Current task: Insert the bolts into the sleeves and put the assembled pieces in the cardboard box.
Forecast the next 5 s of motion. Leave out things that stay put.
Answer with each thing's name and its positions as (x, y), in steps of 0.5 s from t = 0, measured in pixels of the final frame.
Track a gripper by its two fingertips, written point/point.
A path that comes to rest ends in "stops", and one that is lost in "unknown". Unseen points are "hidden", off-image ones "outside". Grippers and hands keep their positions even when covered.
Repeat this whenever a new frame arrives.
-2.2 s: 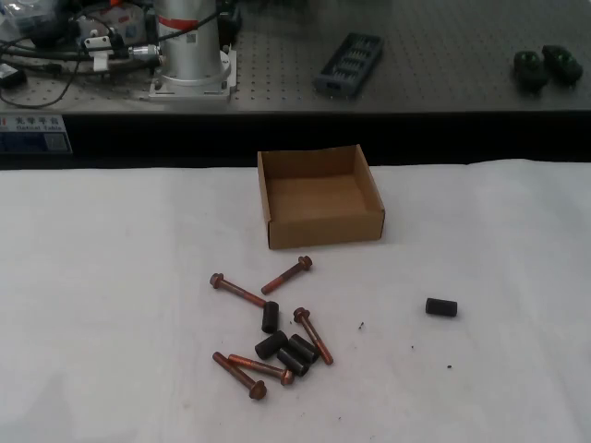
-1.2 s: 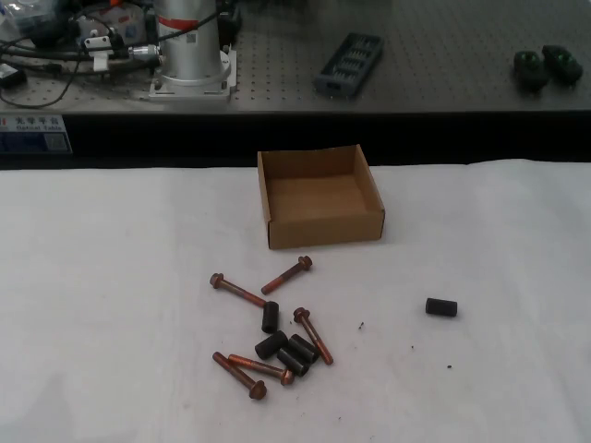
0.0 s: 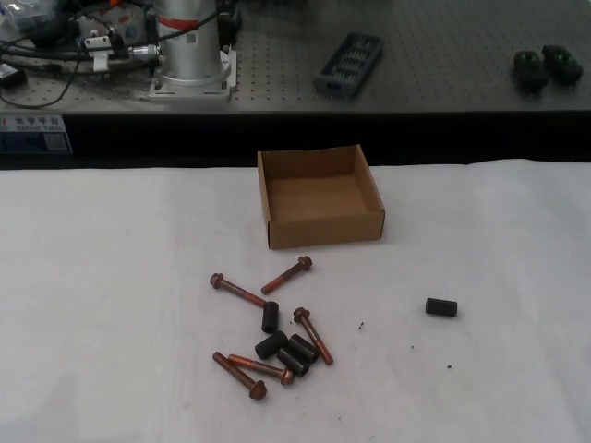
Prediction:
robot's left gripper: outside outside outside (84, 357)/(85, 358) (160, 384)/(161, 385) (188, 361)/(195, 388) (221, 362)/(219, 389) (233, 359)/(227, 382) (236, 346)/(227, 368) (234, 383)/(223, 404) (241, 362)/(230, 382)
robot's right gripper: outside outside outside (444, 271)/(446, 272) (337, 316)/(339, 316) (379, 266)/(391, 269) (450, 299)/(463, 300) (546, 335)/(555, 333) (561, 332)/(570, 329) (562, 334)/(571, 328) (559, 371)/(570, 364)

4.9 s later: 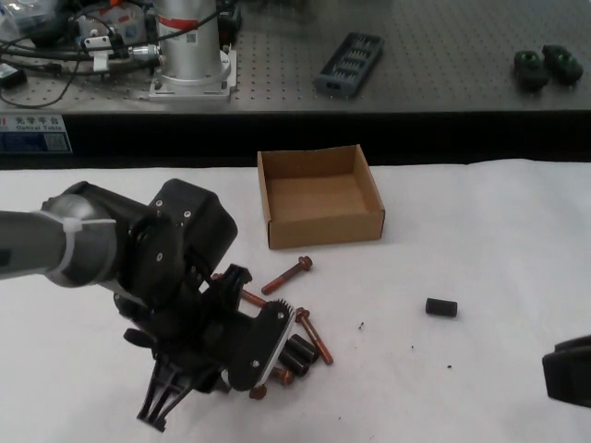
copper flange bolt: (240, 376) (240, 376) hidden hidden hidden hidden (259, 368) stops
copper flange bolt: (261, 368) (261, 368) hidden hidden hidden hidden (287, 346) stops
copper flange bolt: (313, 336) (313, 336) (313, 336) (313, 336) (320, 333) (328, 330) (334, 327) stops
black cylindrical sleeve: (304, 348) (304, 348) (304, 348) (304, 348) (308, 343) (314, 338) (319, 333) stops
black cylindrical sleeve: (293, 362) (293, 362) (293, 362) (293, 362) (298, 357) (305, 351) (310, 346) stops
robot's left gripper: (237, 372)/(226, 392) (242, 360)/(232, 380) (254, 380)/(242, 399) (258, 389)/(245, 407) (258, 384)/(255, 394) (275, 346)/(281, 353) (286, 255)/(295, 260) (253, 345)/(267, 367) (266, 338)/(277, 358) (264, 345)/(274, 366) (266, 356)/(275, 376)
robot's right gripper: (563, 360)/(573, 353) (559, 376)/(570, 368) (559, 376)/(570, 367) (559, 376)/(570, 367) (559, 376)/(570, 367) (564, 364)/(577, 356) (487, 357)/(504, 353) stops

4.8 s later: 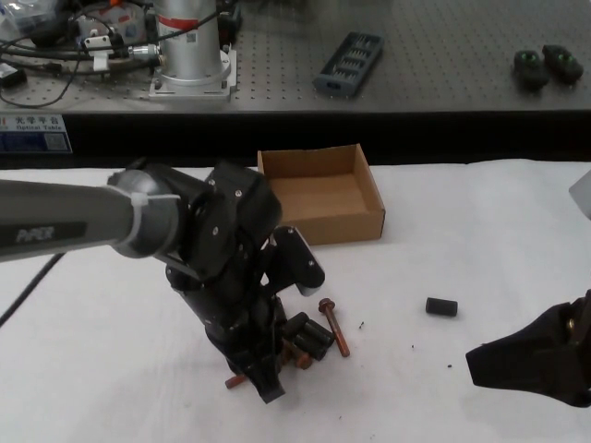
copper flange bolt: (259, 368) (256, 363) (263, 362) (289, 256) (275, 224) (284, 195) (293, 191) (297, 195) (300, 197) (290, 160) (297, 140)
black cylindrical sleeve: (441, 307) (441, 307) (441, 307) (441, 307) hidden (441, 307) (441, 307) (440, 307) (440, 308) (438, 288) (443, 259)
robot's left gripper: (265, 349)/(275, 369) (269, 361)/(272, 368) (276, 352)/(282, 356) (308, 226)/(315, 228) (276, 209)/(284, 208) (287, 178)/(294, 177) (293, 179)/(300, 177) (298, 182)/(305, 180) (300, 184)/(307, 182) (299, 176)/(306, 174) (279, 104)/(285, 101)
robot's right gripper: (483, 357)/(499, 354) (486, 365)/(503, 361) (488, 361)/(504, 357) (442, 345)/(459, 342) (430, 324)/(444, 318) (437, 304)/(447, 294) (443, 307)/(451, 295) (443, 317)/(448, 304) (443, 322)/(448, 311) (434, 316)/(439, 311) (454, 260)/(458, 257)

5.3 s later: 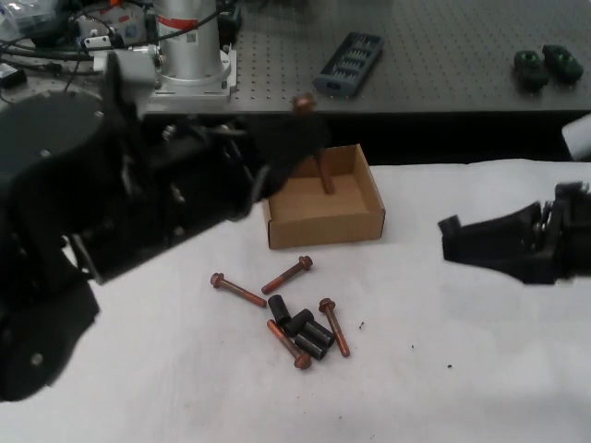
copper flange bolt: (315, 143) (355, 187) (373, 228) (357, 232) (353, 222) (360, 221) (377, 236) (384, 240) (379, 233) (372, 220) (368, 213)
black cylindrical sleeve: (452, 234) (415, 276) (393, 295) (396, 291) (397, 295) (397, 300) (396, 305) (396, 310) (395, 299) (395, 283) (396, 276)
robot's left gripper: (319, 138)/(324, 134) (390, 164)/(395, 161) (367, 234)/(373, 233) (354, 218)/(361, 218) (347, 209)/(353, 208) (359, 209)/(365, 208) (377, 221)/(382, 220) (384, 228)/(389, 228) (382, 224)/(387, 222) (368, 205)/(373, 202) (367, 202)/(372, 199)
robot's right gripper: (454, 246)/(458, 244) (396, 306)/(400, 303) (392, 305)/(396, 302) (396, 313)/(399, 310) (397, 296)/(400, 292) (397, 310)/(400, 306) (397, 315)/(398, 311) (397, 320)/(397, 316) (396, 303)/(397, 298) (397, 287)/(399, 283) (397, 284)/(399, 281)

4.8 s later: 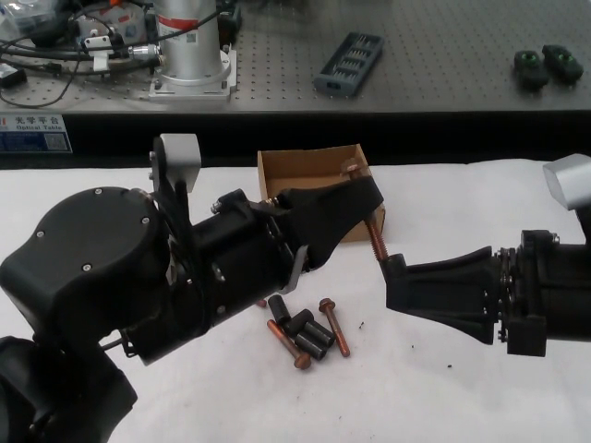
copper flange bolt: (367, 211) (371, 216) (376, 221) (373, 242) (379, 256) (401, 282) (428, 230) (379, 180) (345, 159) (336, 152) (335, 173)
black cylindrical sleeve: (396, 275) (395, 278) (394, 281) (392, 291) (391, 281) (395, 266) (426, 214) (376, 168) (341, 151) (332, 144) (332, 166)
robot's left gripper: (367, 202)/(372, 199) (368, 202)/(373, 198) (375, 211)/(380, 208) (375, 238)/(380, 236) (377, 244)/(382, 242) (379, 268)/(405, 271) (323, 237)/(355, 238) (287, 234)/(315, 235) (274, 229)/(298, 233) (269, 213)/(293, 218) (267, 230)/(290, 236)
robot's right gripper: (397, 283)/(399, 280) (397, 285)/(398, 281) (396, 289)/(397, 286) (394, 295)/(395, 291) (394, 288)/(395, 284) (397, 267)/(399, 264) (423, 222)/(426, 219) (371, 166)/(373, 166) (339, 151)/(342, 151) (330, 153)/(334, 154) (339, 174)/(344, 175)

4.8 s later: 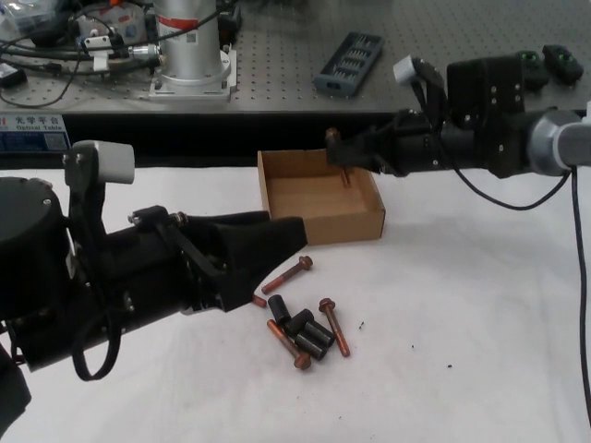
copper flange bolt: (340, 158) (328, 196) (305, 214) (295, 219) hidden hidden hidden hidden hidden hidden hidden
black cylindrical sleeve: (336, 150) (326, 189) (301, 210) (290, 214) hidden hidden hidden hidden hidden hidden hidden
robot's left gripper: (269, 230)/(293, 235) (263, 227)/(287, 232) (258, 261)/(283, 270) (209, 203)/(243, 211) (36, 188)/(79, 192) (15, 219)/(59, 222) outside/(23, 216) outside/(29, 214) outside/(22, 207) stops
robot's right gripper: (338, 162)/(343, 163) (333, 170)/(347, 174) (353, 165)/(371, 168) (352, 199)/(371, 199) (286, 229)/(306, 219) (262, 262)/(279, 248) (259, 268)/(270, 257) (234, 278)/(249, 261) (229, 279)/(241, 261) (237, 292)/(248, 275) (240, 286)/(244, 280)

